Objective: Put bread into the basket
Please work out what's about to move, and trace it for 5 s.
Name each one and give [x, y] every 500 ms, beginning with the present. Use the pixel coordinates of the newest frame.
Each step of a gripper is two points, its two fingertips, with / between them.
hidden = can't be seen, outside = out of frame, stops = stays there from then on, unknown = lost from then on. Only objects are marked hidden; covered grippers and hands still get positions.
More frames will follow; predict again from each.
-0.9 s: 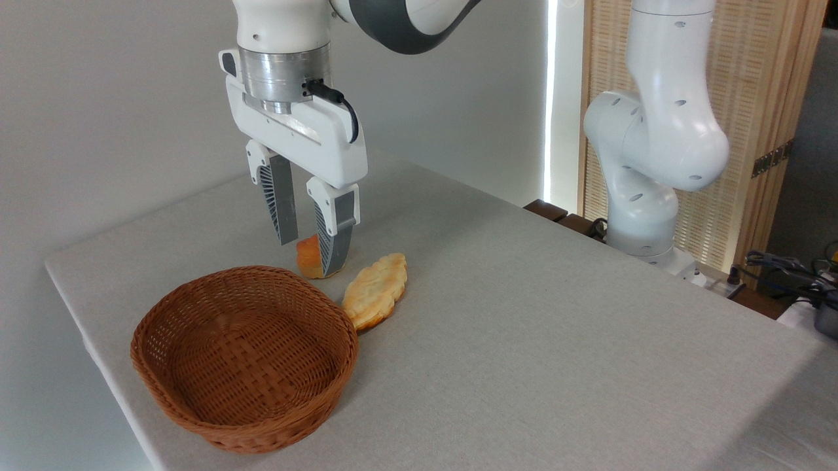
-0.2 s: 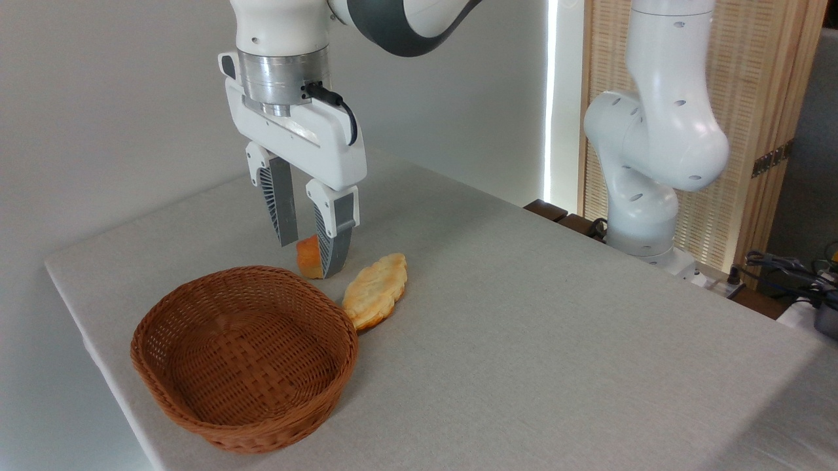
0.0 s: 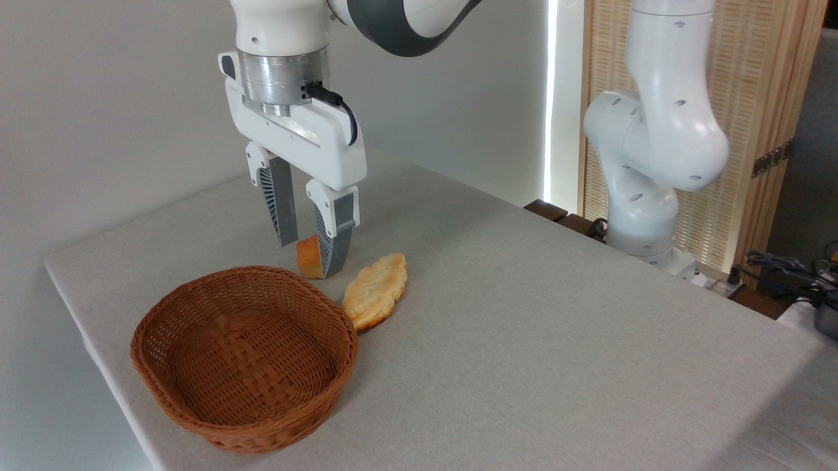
orange-topped muffin bread: [322, 256] [322, 256] [322, 256] [322, 256] [322, 256] [321, 255] [318, 254] [315, 252] [304, 258] [288, 268] [272, 279]
robot gripper: [289, 243]/[331, 275] [288, 242]/[330, 273] [285, 239]/[321, 270] [300, 220]/[326, 250] [308, 233]/[329, 260] [310, 241]/[327, 265] [308, 245]/[322, 266] [306, 249]/[318, 268] [293, 256]/[306, 275] [274, 265]/[291, 287] [254, 273]/[275, 299]

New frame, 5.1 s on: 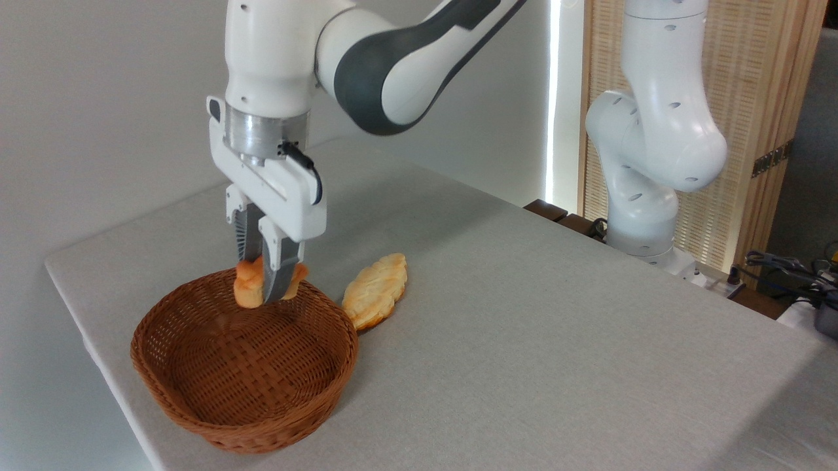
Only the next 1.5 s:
orange-topped muffin bread: [268, 281] [264, 309] [268, 336] [268, 336]
robot gripper: [250, 275]/[272, 301] [238, 280]/[268, 313] [240, 253]/[275, 289] [250, 218]/[284, 254]

